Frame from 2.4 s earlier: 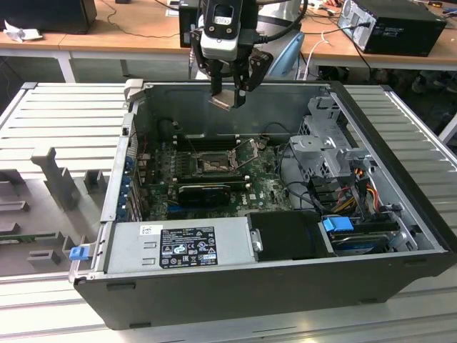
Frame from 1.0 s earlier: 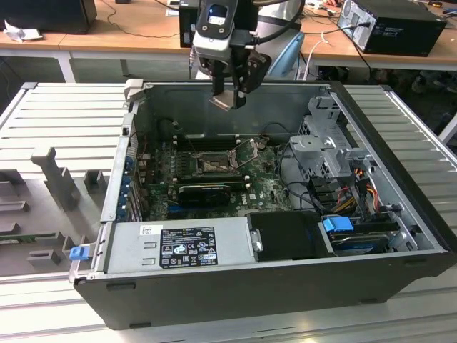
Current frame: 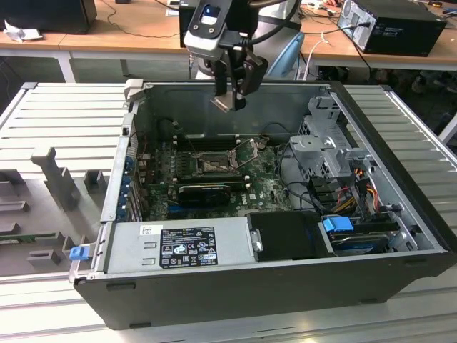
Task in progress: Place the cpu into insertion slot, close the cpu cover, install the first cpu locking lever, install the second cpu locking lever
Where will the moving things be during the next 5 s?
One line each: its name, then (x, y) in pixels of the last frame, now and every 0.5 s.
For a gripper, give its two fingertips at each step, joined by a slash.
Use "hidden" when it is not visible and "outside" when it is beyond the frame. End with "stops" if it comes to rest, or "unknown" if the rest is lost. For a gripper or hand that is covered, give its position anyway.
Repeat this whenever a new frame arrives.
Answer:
silver CPU chip: (228, 101) (229, 102) (229, 102) (230, 103) (230, 103) (230, 104) (230, 105) (231, 106) (231, 110) (231, 113) (231, 116)
gripper: (237, 109)/(222, 96) (236, 110)/(223, 97) (236, 111)/(224, 97) (236, 111)/(225, 97) (236, 112)/(226, 98) (235, 112)/(227, 98) (235, 114)/(227, 99) (234, 115)/(227, 101) (234, 116)/(227, 102) (234, 119)/(227, 104) (232, 125)/(228, 110)

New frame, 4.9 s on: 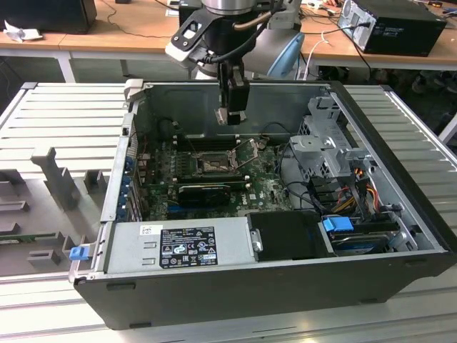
silver CPU chip: (231, 116) (231, 117) (231, 119) (231, 120) (231, 121) (230, 126) (229, 130) (229, 132) (228, 134) stops
gripper: (233, 123)/(228, 108) (232, 127)/(228, 113) (231, 129)/(228, 114) (231, 129)/(228, 114) (231, 130)/(228, 115) (230, 134)/(227, 119) (229, 138)/(227, 123) (229, 141)/(227, 126) (228, 146)/(227, 131) stops

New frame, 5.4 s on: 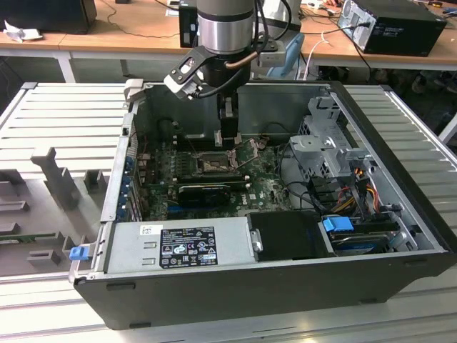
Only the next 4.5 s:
silver CPU chip: (228, 138) (228, 138) (228, 139) (228, 141) (227, 144) (225, 145) (224, 146) stops
gripper: (228, 147)/(227, 132) (228, 147)/(227, 132) (228, 148)/(226, 133) (227, 150)/(226, 135) (227, 154)/(226, 139) (225, 155)/(223, 140) stops

